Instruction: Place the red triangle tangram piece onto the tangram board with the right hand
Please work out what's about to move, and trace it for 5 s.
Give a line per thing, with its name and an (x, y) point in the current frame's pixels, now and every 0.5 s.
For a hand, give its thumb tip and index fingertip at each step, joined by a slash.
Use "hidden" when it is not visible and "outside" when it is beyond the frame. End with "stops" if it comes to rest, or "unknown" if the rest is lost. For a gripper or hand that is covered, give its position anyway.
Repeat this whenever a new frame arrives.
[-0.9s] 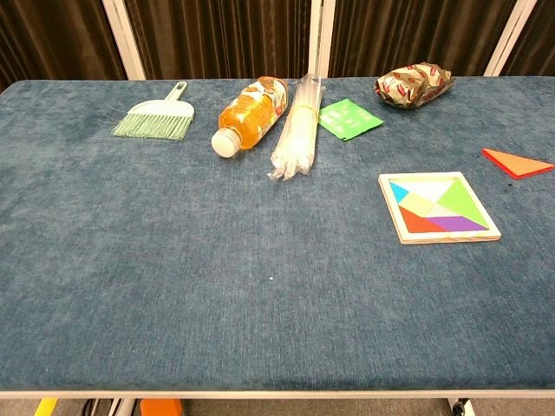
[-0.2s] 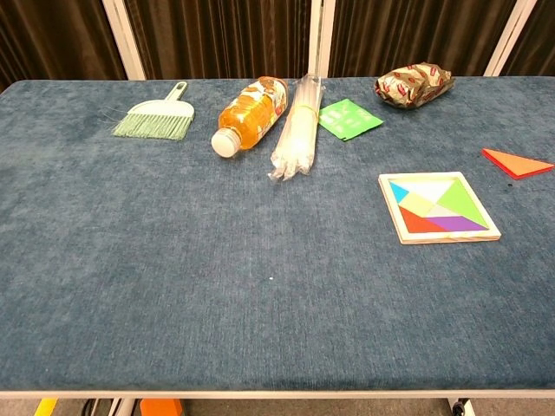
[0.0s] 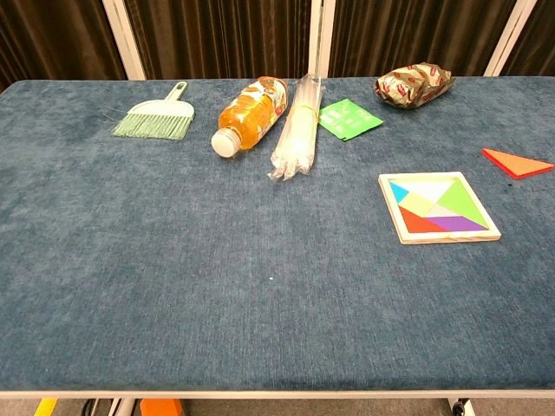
red triangle tangram piece: (517, 163) (517, 163) (517, 163) (517, 163) (517, 163) (517, 163) (517, 163) (515, 164) (508, 153) (485, 148) (439, 183)
right robot hand: outside outside (553, 185)/(548, 119) (530, 182)/(524, 137) (513, 179)/(508, 145) (512, 181)/(508, 148) (515, 181)/(513, 153) (516, 180)/(513, 154) (510, 170)/(507, 144) (493, 165)/(481, 138) (454, 198)/(432, 171)

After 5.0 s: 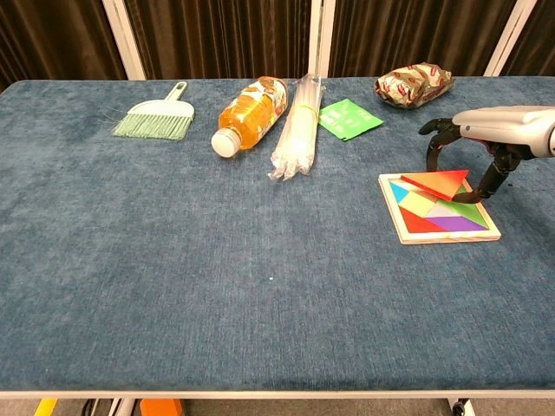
red triangle tangram piece: (439, 183) (431, 185) (428, 186) stops
right robot hand: (454, 198)/(432, 171) (446, 201)/(423, 173) (442, 203)/(421, 174) (443, 199)/(418, 170) (445, 189)/(411, 153) (446, 178)/(422, 162) (450, 175)/(432, 169) (452, 172)/(437, 169) (440, 179)/(424, 178) (433, 191)/(417, 189) (442, 179)/(425, 177)

